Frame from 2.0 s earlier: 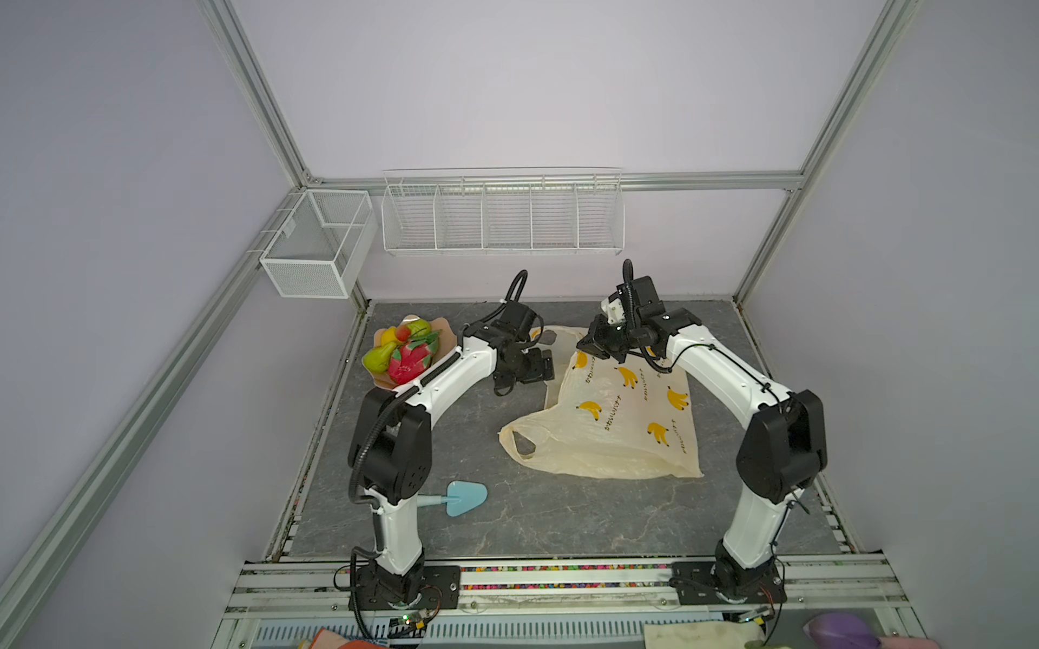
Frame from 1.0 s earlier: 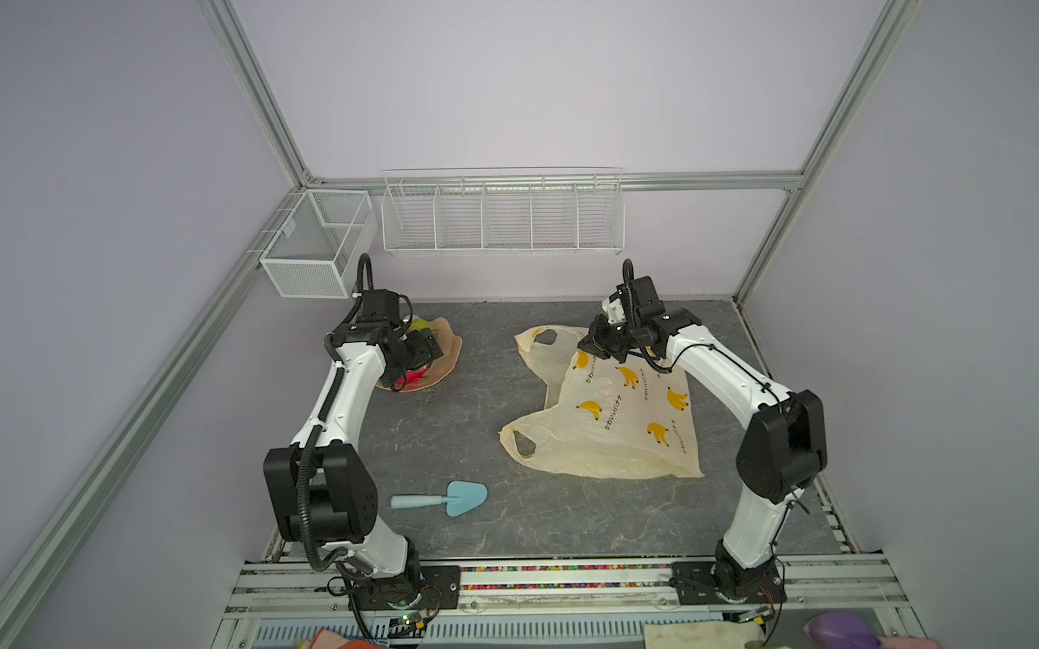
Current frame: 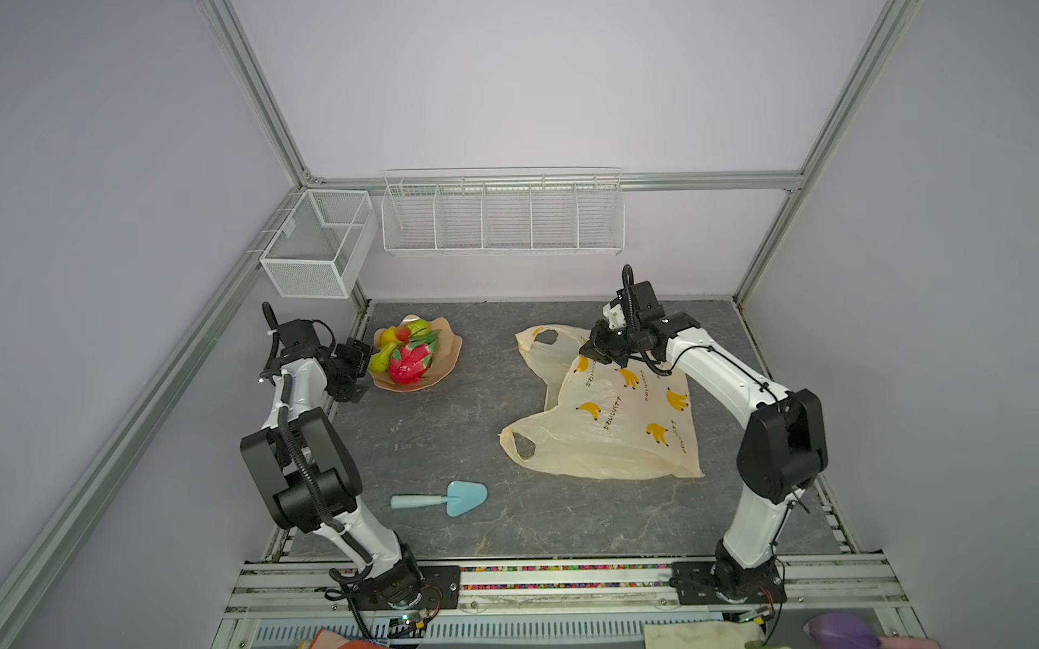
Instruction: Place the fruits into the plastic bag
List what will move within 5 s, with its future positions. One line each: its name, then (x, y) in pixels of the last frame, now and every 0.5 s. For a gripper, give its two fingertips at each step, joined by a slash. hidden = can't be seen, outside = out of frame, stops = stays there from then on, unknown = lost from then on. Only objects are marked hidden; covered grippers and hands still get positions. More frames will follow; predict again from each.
green pear: (378, 359) (378, 359) (378, 359) (379, 359) (380, 360) (382, 357) (386, 352) (389, 348) (435, 353) (513, 367) (541, 375)
robot's left gripper: (368, 386)/(378, 352) (369, 379)/(371, 344) (376, 376)/(373, 342) (382, 373)/(379, 340) (383, 377)/(381, 345) (383, 377)/(382, 349) (384, 373)/(383, 350) (387, 363)/(388, 339) (420, 368)/(430, 345) (497, 373)/(513, 361) (532, 375)/(547, 371)

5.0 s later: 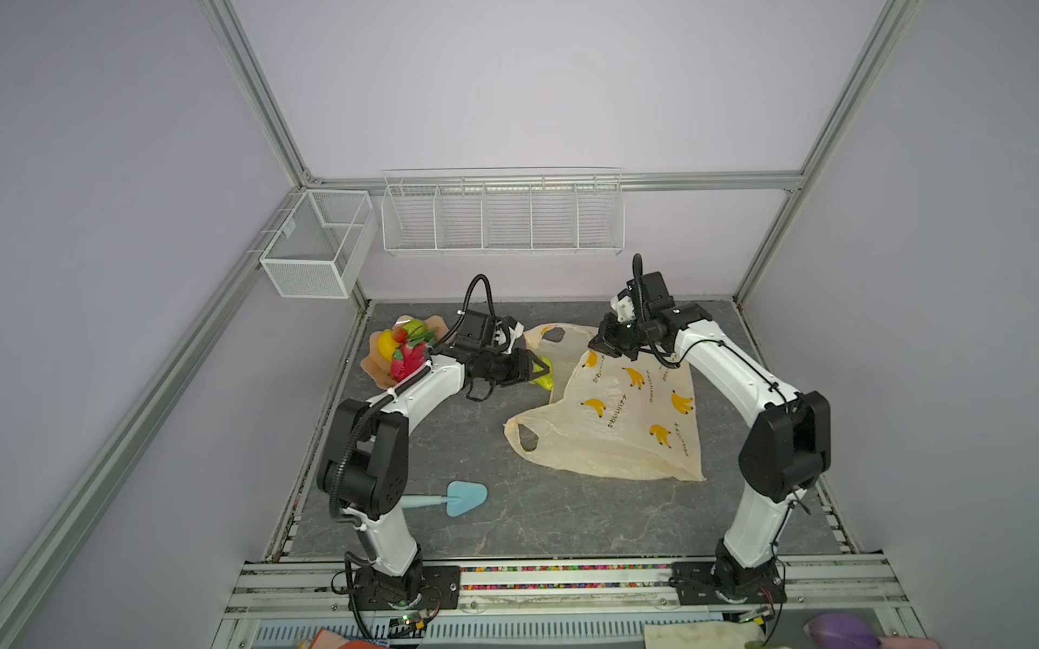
green pear: (541, 375) (562, 381) hidden hidden hidden hidden hidden hidden hidden hidden hidden
robot's left gripper: (532, 375)/(547, 371) (565, 389)/(579, 387) (598, 395)/(616, 393) (582, 393)/(612, 393) (548, 375)/(581, 378) (487, 352)/(522, 350) (402, 332)/(440, 323) (387, 334)/(417, 321) (391, 344)/(412, 330) stops

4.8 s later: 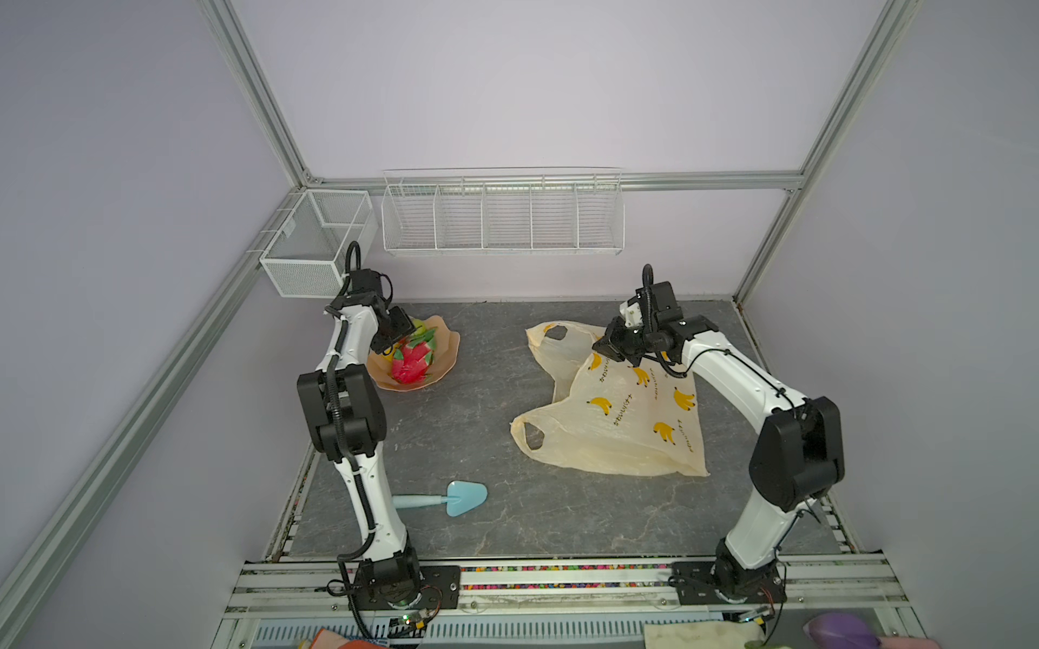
robot's left gripper: (390, 344)/(411, 331) (390, 341)/(409, 329) (394, 345)/(409, 336) (396, 344)/(408, 337) (393, 349)/(405, 343) (394, 354)/(403, 349) (382, 353)/(404, 342) (373, 387)/(396, 369) (361, 399)/(376, 377) (371, 395)/(380, 377) (378, 390)/(381, 380)

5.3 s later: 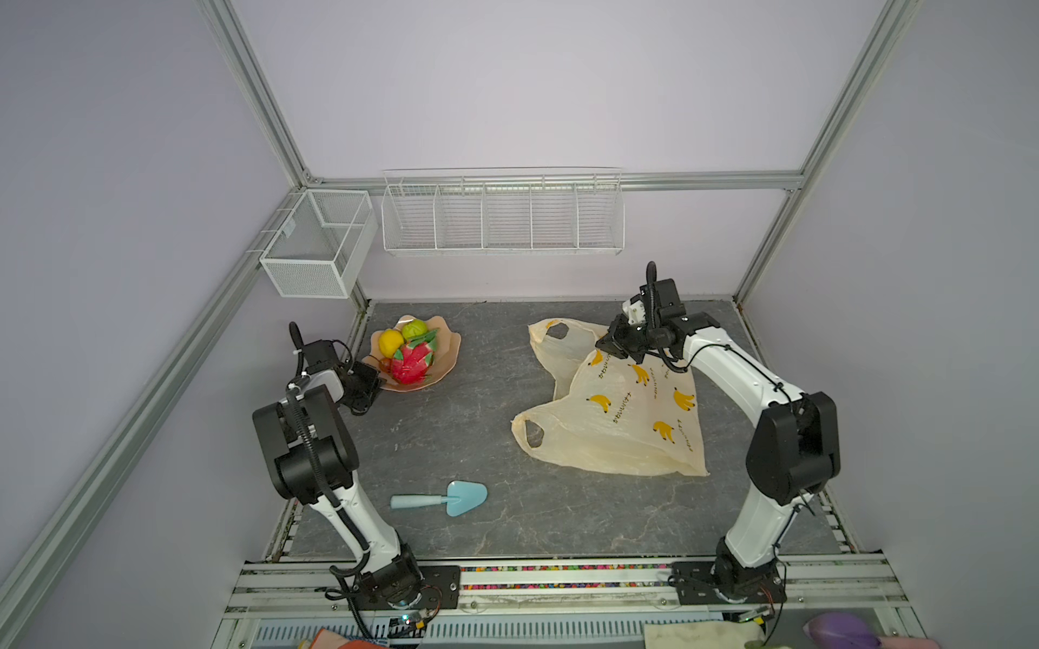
tan scalloped bowl: (412, 355) (440, 359) (468, 362) (479, 363) stops
yellow lemon: (390, 342) (418, 344) (446, 345) (458, 346) (458, 347) (458, 347) (458, 349) (458, 352) (457, 354) (455, 336) (504, 339)
green pear: (416, 329) (443, 333) (471, 336) (482, 337) (482, 337) (482, 337) (482, 337) (482, 337) (481, 338) (471, 346) (469, 347)
pink dragon fruit: (411, 362) (438, 365) (466, 369) (477, 370) stops
small red fruit: (385, 363) (413, 365) (442, 367) (453, 368) stops
robot's left gripper: (383, 387)/(386, 382) (395, 382)/(395, 381) (434, 383)/(435, 382) (444, 401)/(452, 380) (409, 342)/(433, 322) (437, 342)/(464, 332) (440, 345)/(466, 336) (447, 348)/(470, 340) (451, 352)/(469, 346) (439, 327)/(458, 320) (498, 336)/(514, 326)

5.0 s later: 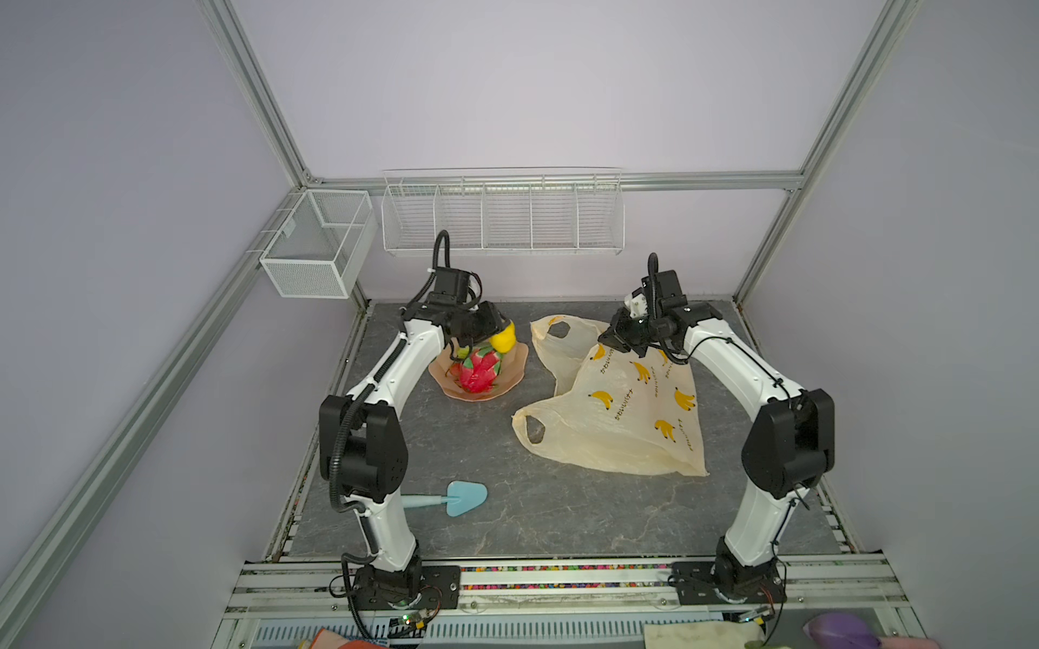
yellow lemon: (502, 337) (532, 359) (561, 381) hidden hidden hidden hidden hidden hidden hidden hidden
robot's left gripper: (491, 332)/(507, 323) (541, 357)/(554, 346) (556, 381)/(570, 372) (587, 387)/(599, 379) (609, 398)/(626, 390) (591, 398)/(615, 386) (571, 389)/(601, 376) (548, 383)/(582, 372) (501, 358)/(537, 345) (448, 356)/(479, 340) (448, 348)/(479, 332)

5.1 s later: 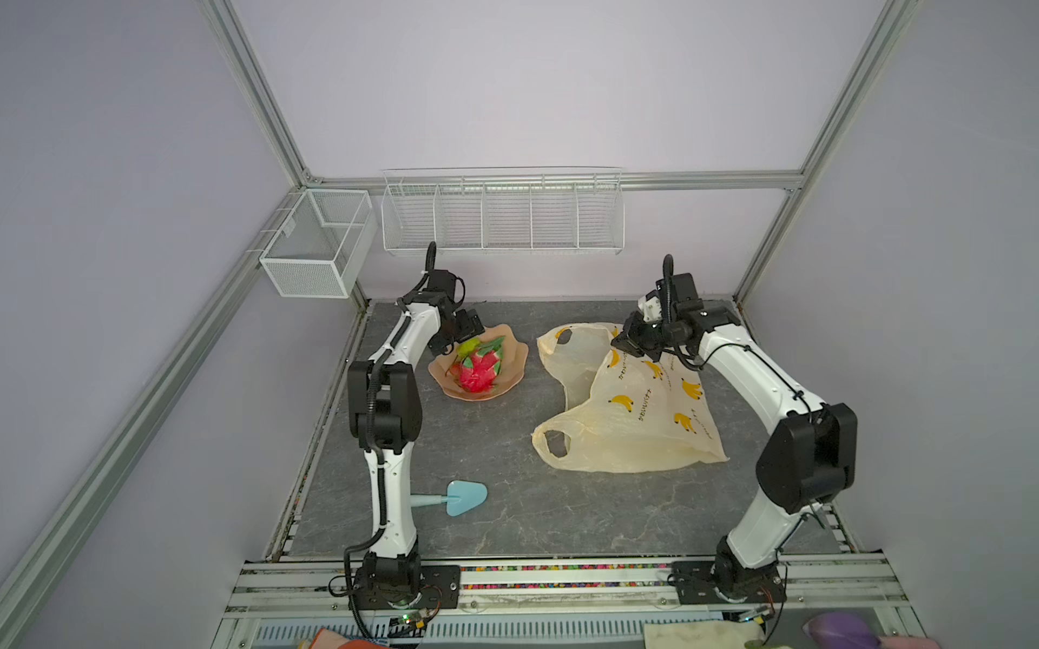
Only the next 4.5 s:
green pear: (469, 347) (468, 349) (486, 353) (503, 358) (527, 369) (567, 401) (576, 408) hidden hidden hidden
robot's left gripper: (449, 349)/(480, 333) (455, 357)/(482, 343) (457, 350)/(478, 339) (440, 316)/(461, 305) (515, 368)/(536, 362) (555, 397)/(576, 394) (564, 402)/(584, 401) (589, 407)/(609, 407) (591, 418)/(623, 418) (595, 413)/(631, 411)

